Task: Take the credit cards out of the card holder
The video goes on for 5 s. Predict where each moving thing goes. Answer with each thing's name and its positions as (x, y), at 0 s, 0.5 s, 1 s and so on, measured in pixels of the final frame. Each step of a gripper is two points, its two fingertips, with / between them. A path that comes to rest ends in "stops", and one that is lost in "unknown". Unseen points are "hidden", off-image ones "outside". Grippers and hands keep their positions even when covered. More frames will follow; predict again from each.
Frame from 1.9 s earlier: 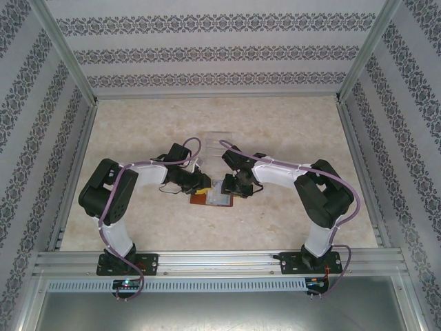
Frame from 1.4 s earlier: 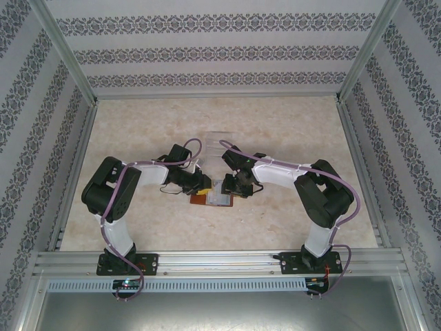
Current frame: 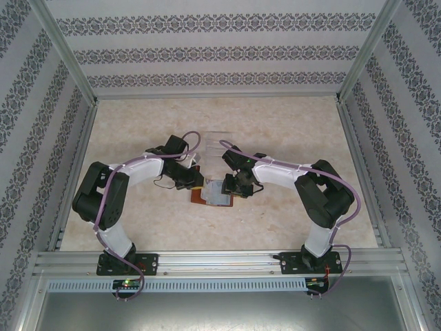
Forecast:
clear acrylic card stand: (218, 148) (218, 148) (218, 148) (218, 148) (218, 148) (218, 148) (217, 150) (214, 157) stops
white credit card: (207, 190) (204, 180) (202, 166) (205, 149) (213, 142) (218, 148) (217, 154) (215, 160) stops
robot's left gripper: (206, 187)/(206, 187) (204, 181)/(204, 181) (201, 162)/(201, 162) (206, 147)/(206, 147) (214, 141)/(214, 141) (216, 147)/(216, 147) (217, 153)/(217, 153) (216, 158)/(216, 158) (216, 157)/(216, 157) (218, 152)/(218, 152) (217, 154)/(217, 154)
robot's right gripper: (224, 192)/(233, 195) (226, 186)/(235, 189) (243, 173)/(252, 176) (256, 166)/(265, 169) (257, 165)/(266, 169) (257, 166)/(266, 170) (257, 167)/(266, 171) (256, 167)/(266, 171) stops

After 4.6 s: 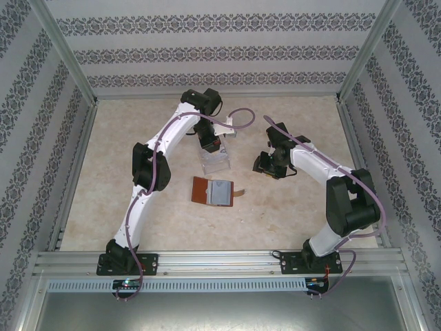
robot's left gripper: (218, 152)/(218, 152) (217, 156)/(217, 156) (214, 154)/(215, 158) (206, 144)/(209, 148) (208, 155)/(212, 155) (217, 174)/(221, 172) (224, 186)/(227, 184) (227, 193)/(230, 191) (225, 194)/(228, 192) (223, 194)/(223, 194) (219, 195)/(219, 195)
robot's right gripper: (255, 169)/(264, 173) (255, 170)/(264, 174) (255, 170)/(264, 173) (242, 169)/(251, 171) (223, 178)/(230, 180) (229, 189)/(235, 190) (234, 193)/(237, 194) stops

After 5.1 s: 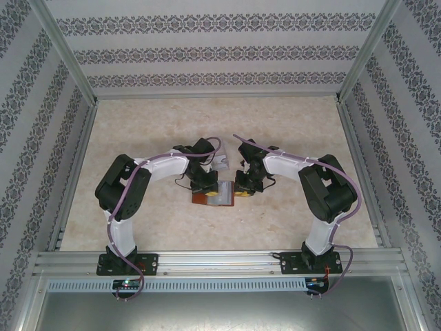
robot's left gripper: (218, 195)/(218, 195) (215, 195)/(215, 195) (215, 195)/(215, 195) (216, 195)/(216, 195) (210, 182)/(210, 182) (197, 176)/(197, 176) (193, 178)/(193, 178) (193, 177)/(193, 177) (194, 176)/(194, 176) (208, 184)/(208, 184) (220, 187)/(220, 187)
robot's right gripper: (235, 192)/(239, 193) (234, 191)/(238, 192) (221, 187)/(225, 188) (216, 185)/(222, 188) (215, 184)/(221, 187) (207, 181)/(213, 183) (197, 185)/(204, 187) (194, 188)/(202, 191) (193, 183)/(202, 186) (216, 179)/(224, 182) (223, 184)/(231, 187)

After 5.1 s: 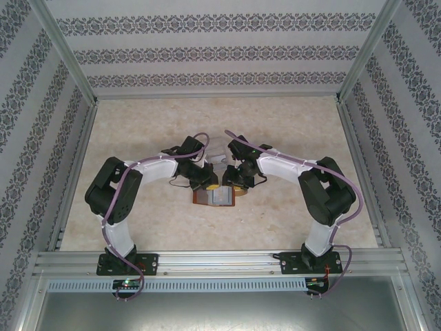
robot's left gripper: (220, 187)/(220, 187) (218, 191)/(218, 190) (217, 192)/(219, 190) (217, 193)/(221, 191) (215, 194)/(219, 192) (214, 192)/(218, 190) stops

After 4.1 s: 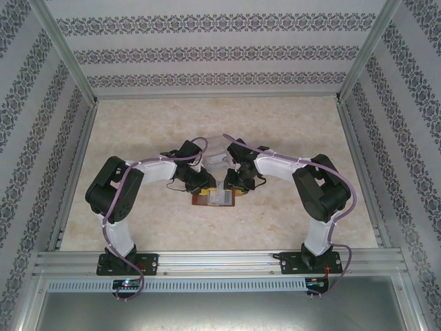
white credit card: (217, 192) (215, 192) (212, 191) (210, 190) (206, 190) (202, 185) (196, 178) (203, 159) (215, 147) (216, 155) (216, 159)
robot's left gripper: (213, 193)/(217, 190) (215, 192)/(216, 191) (212, 191)/(213, 190) (208, 187)/(209, 187) (205, 185)/(205, 185) (202, 182)/(202, 182) (198, 176)/(198, 176) (204, 160)/(204, 160) (217, 145)/(217, 145) (218, 153)/(218, 153) (217, 156)/(217, 156)
robot's right gripper: (225, 189)/(233, 191) (226, 189)/(233, 191) (226, 189)/(233, 191) (226, 189)/(233, 191) (226, 189)/(233, 191) (227, 186)/(234, 188) (231, 182)/(238, 184) (233, 181)/(240, 183) (236, 181)/(243, 183) stops

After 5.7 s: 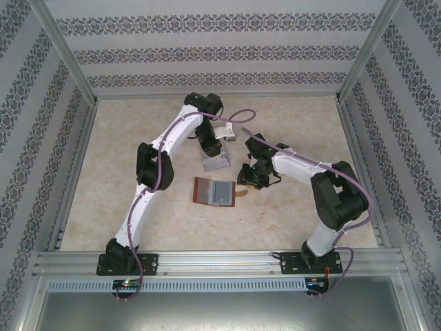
white credit card: (216, 163) (218, 172) (218, 172) (218, 172) (218, 172) (218, 172) (218, 172) (217, 172) (215, 167) (214, 166) (214, 172)
robot's left gripper: (218, 157)/(218, 157) (218, 157)/(218, 158) (215, 153)/(216, 154) (208, 160)/(210, 160) (217, 178)/(217, 178) (214, 182)/(214, 182) (215, 182)/(215, 182) (212, 179)/(213, 179) (211, 144)/(215, 145) (210, 156)/(212, 161) (211, 164)/(211, 169)
robot's right gripper: (238, 183)/(246, 186) (238, 183)/(245, 186) (234, 177)/(242, 180) (229, 168)/(235, 168) (225, 168)/(230, 169) (223, 169)/(227, 170) (220, 168)/(223, 168) (221, 168)/(222, 169) (221, 160)/(221, 159) (222, 159)/(222, 159) (223, 167)/(223, 167)

